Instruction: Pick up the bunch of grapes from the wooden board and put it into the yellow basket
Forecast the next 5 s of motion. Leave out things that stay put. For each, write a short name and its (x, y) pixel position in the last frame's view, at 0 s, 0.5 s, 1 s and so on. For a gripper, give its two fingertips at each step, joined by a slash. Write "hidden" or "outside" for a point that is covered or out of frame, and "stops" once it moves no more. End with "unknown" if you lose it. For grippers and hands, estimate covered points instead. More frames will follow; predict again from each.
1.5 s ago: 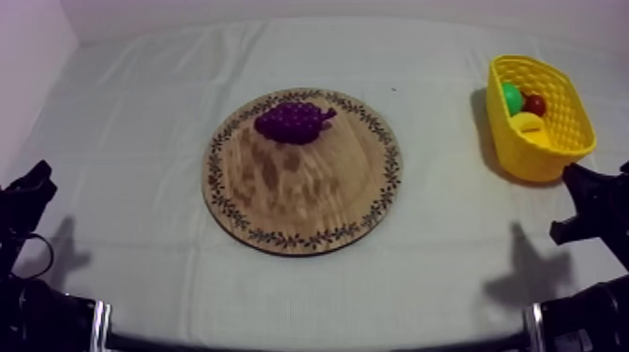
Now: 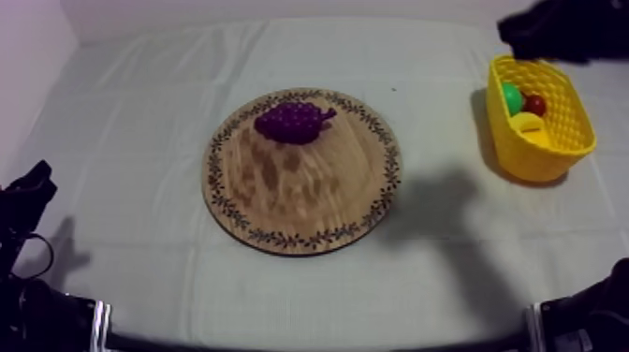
purple bunch of grapes: (293, 123) (293, 123) (293, 123) (293, 123) (293, 123) (293, 123) (293, 123) (290, 97) (287, 70) (305, 38) (381, 16)
robot's right gripper: (512, 37)/(513, 36) outside (339, 12)/(339, 11) (323, 49)/outside (313, 86)/(326, 25) (304, 120)/(313, 65) (300, 142)/(308, 89) (297, 144)/(302, 105) (292, 105)/(301, 66) (302, 54)/(317, 12) (375, 31)/outside

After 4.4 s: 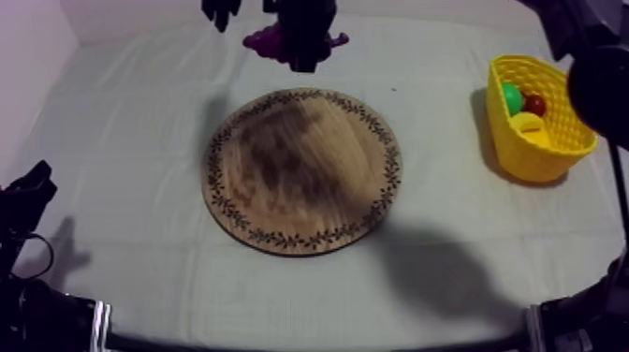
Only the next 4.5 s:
purple bunch of grapes: (292, 43) (356, 16) (480, 15) (532, 53) (545, 93) (543, 137) stops
robot's right gripper: (297, 62)/(311, 20) (354, 36)/outside (467, 32)/(496, 10) (537, 63)/(568, 51) (528, 100)/(561, 89) (518, 100)/(559, 86) (546, 68)/(572, 58) (569, 86)/(574, 85) (566, 152)/(567, 152) (565, 177)/(566, 177)

